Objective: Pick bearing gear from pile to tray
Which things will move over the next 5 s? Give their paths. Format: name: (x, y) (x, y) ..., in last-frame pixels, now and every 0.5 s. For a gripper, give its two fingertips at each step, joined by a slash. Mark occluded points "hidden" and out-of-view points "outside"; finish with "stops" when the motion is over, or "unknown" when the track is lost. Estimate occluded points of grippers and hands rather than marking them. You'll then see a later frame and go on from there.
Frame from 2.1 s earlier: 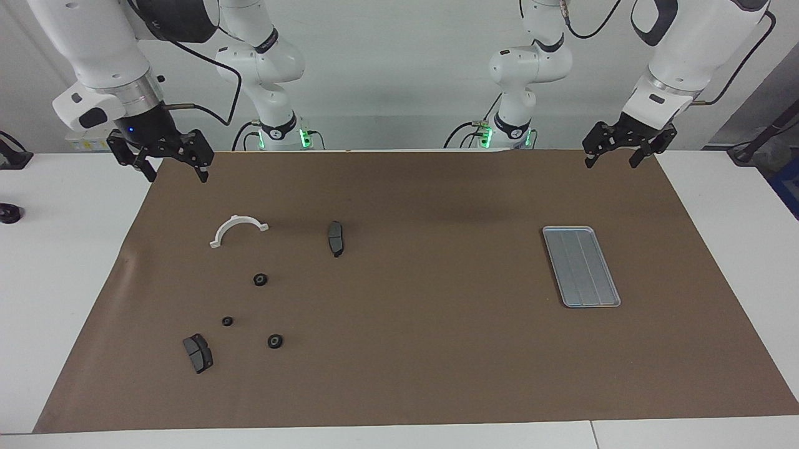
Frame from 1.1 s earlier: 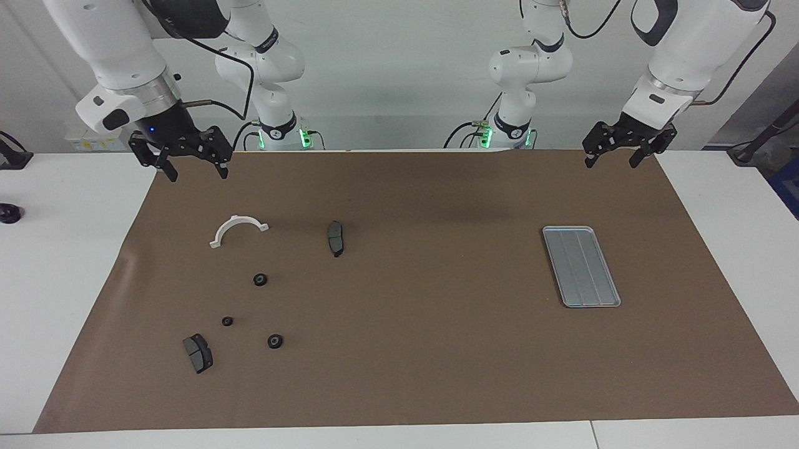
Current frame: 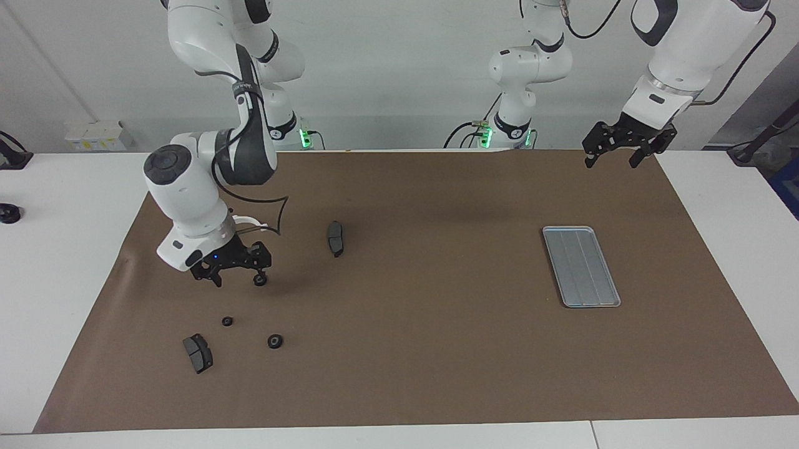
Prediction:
black bearing gear: (260, 279) (260, 279) (260, 279) (260, 279) (262, 279) (281, 275) (361, 256) (416, 244) (440, 249) (449, 255) (449, 257)
robot's right gripper: (221, 283)/(261, 276) (237, 291)/(273, 284) (242, 282)/(276, 276) (251, 280)/(269, 276) (254, 279)/(266, 277) (275, 276)/(288, 272) (355, 257)/(368, 254) (417, 246)/(429, 242) (444, 249)/(458, 244) (426, 250)/(458, 240) (323, 284)/(362, 273)

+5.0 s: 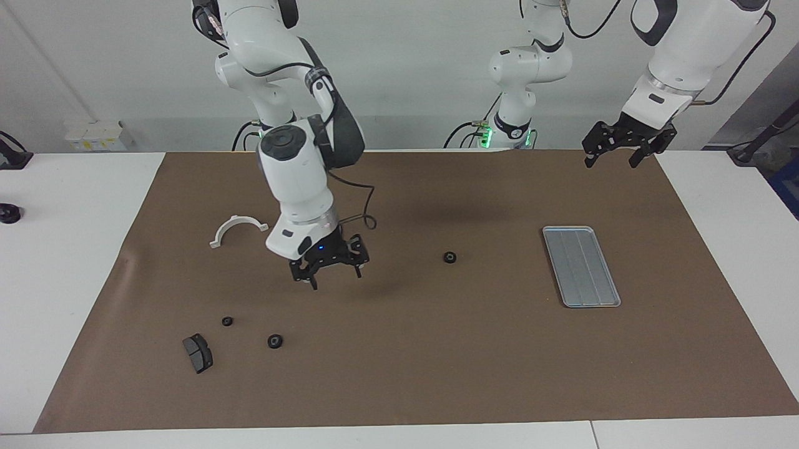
black bearing gear: (449, 257) (449, 257) (449, 257) (449, 257) (449, 257) (449, 257) (481, 256) (545, 250) (577, 247) (565, 248) (564, 249)
small black bearing gear: (227, 321) (227, 321) (227, 321) (227, 321) (227, 321) (227, 321) (227, 321) (227, 321) (242, 317) (279, 306) (407, 263)
robot's left gripper: (589, 165)/(630, 164) (549, 185)/(590, 184) (473, 232)/(506, 226) (438, 256)/(467, 246) (434, 263)/(460, 253) (443, 264)/(457, 259) (462, 265)/(473, 260) (544, 257)/(556, 253) (575, 253)/(585, 249) (561, 251)/(580, 244) (575, 253)/(605, 245)
robot's right gripper: (317, 286)/(357, 275) (234, 308)/(276, 298) (204, 315)/(244, 305) (214, 318)/(242, 311) (216, 317)/(235, 313) (216, 320)/(233, 316) (218, 321)/(230, 318) (220, 320)/(229, 318) (225, 320)/(234, 318) (303, 299)/(312, 295) (402, 266)/(410, 262)

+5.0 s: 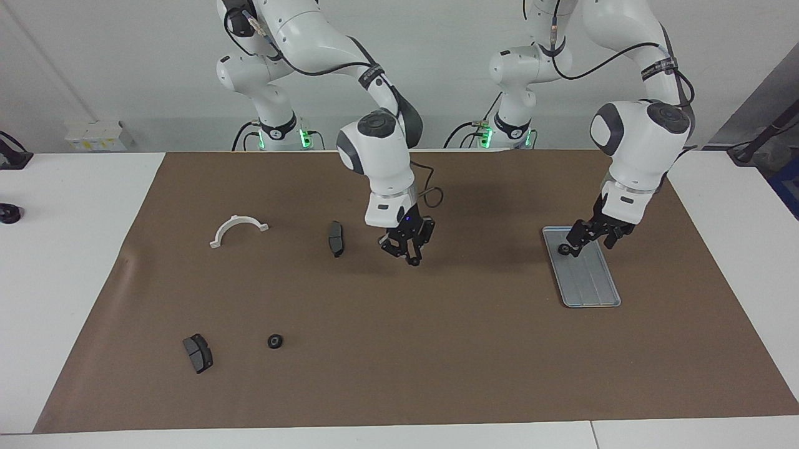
small black bearing gear: (415, 261) (438, 252) (444, 258) (444, 258) (444, 258) (444, 258) (444, 258) (533, 258) (586, 271) (586, 277) (584, 278)
black bearing gear: (275, 340) (275, 340) (275, 340) (275, 340) (275, 340) (275, 340) (275, 340) (275, 340) (275, 340) (300, 336) (360, 309)
robot's left gripper: (575, 254)/(606, 245) (555, 253)/(588, 248) (506, 248)/(537, 240) (439, 262)/(467, 250) (433, 265)/(455, 255) (437, 264)/(453, 256) (442, 262)/(449, 258) (512, 259)/(520, 256) (597, 271)/(605, 269) (583, 281)/(591, 280) (575, 272)/(607, 267)
robot's right gripper: (406, 264)/(414, 260) (435, 253)/(446, 247) (402, 272)/(434, 257) (299, 326)/(338, 310) (259, 352)/(299, 340) (254, 354)/(291, 344) (250, 350)/(283, 342) (256, 349)/(283, 343) (265, 349)/(281, 344) (284, 347)/(298, 342) (379, 313)/(392, 307)

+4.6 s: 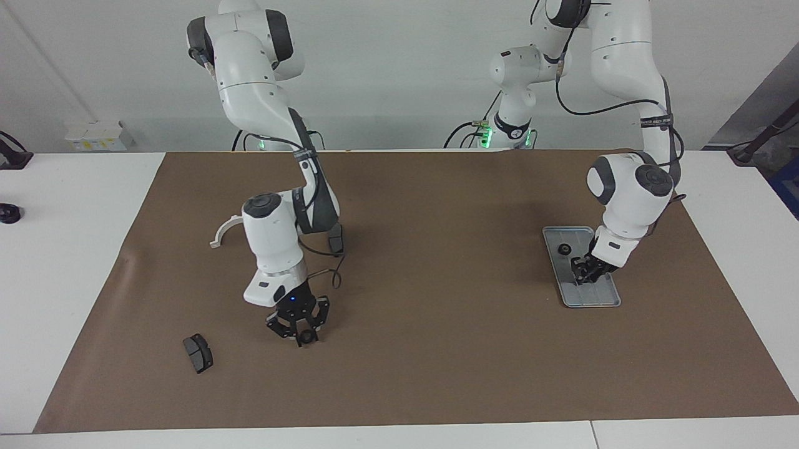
black bearing gear: (306, 335) (373, 302) (440, 268) (449, 270) (448, 274) (448, 274) (449, 275) (457, 274) (524, 261) (587, 253) (595, 254)
robot's left gripper: (582, 281)/(591, 279) (573, 265)/(607, 261) (544, 249)/(580, 242) (527, 249)/(562, 240) (467, 267)/(498, 254) (432, 277)/(460, 263) (436, 275)/(454, 265) (443, 274)/(452, 270) (498, 263)/(508, 258) (583, 249)/(593, 245) (591, 250)/(600, 247)
robot's right gripper: (300, 344)/(313, 339) (394, 304)/(407, 299) (443, 272)/(454, 265) (432, 276)/(458, 261) (345, 290)/(383, 277) (258, 254)/(300, 248) (202, 195)/(246, 193) (180, 172)/(224, 172) (139, 160)/(182, 161) (131, 156)/(176, 158) (162, 159)/(208, 161)

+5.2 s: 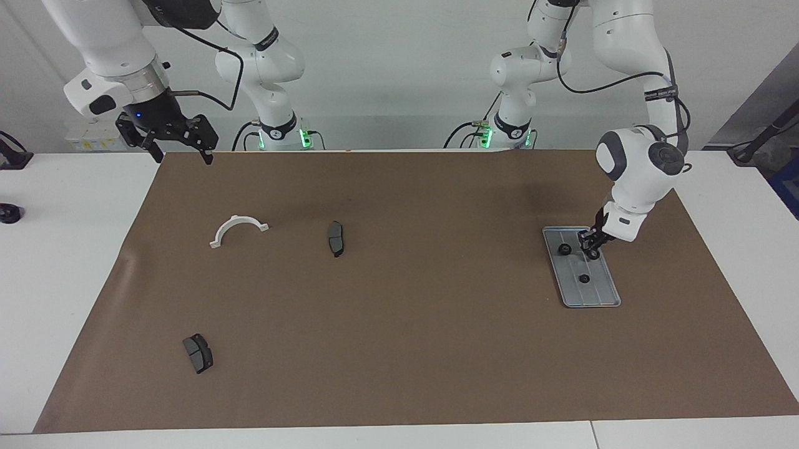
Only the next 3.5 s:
robot's left gripper: (586, 250)/(595, 247) (575, 251)/(599, 244) (582, 236)/(618, 236) (550, 219)/(586, 220) (576, 181)/(617, 181) (593, 161)/(635, 161) stops

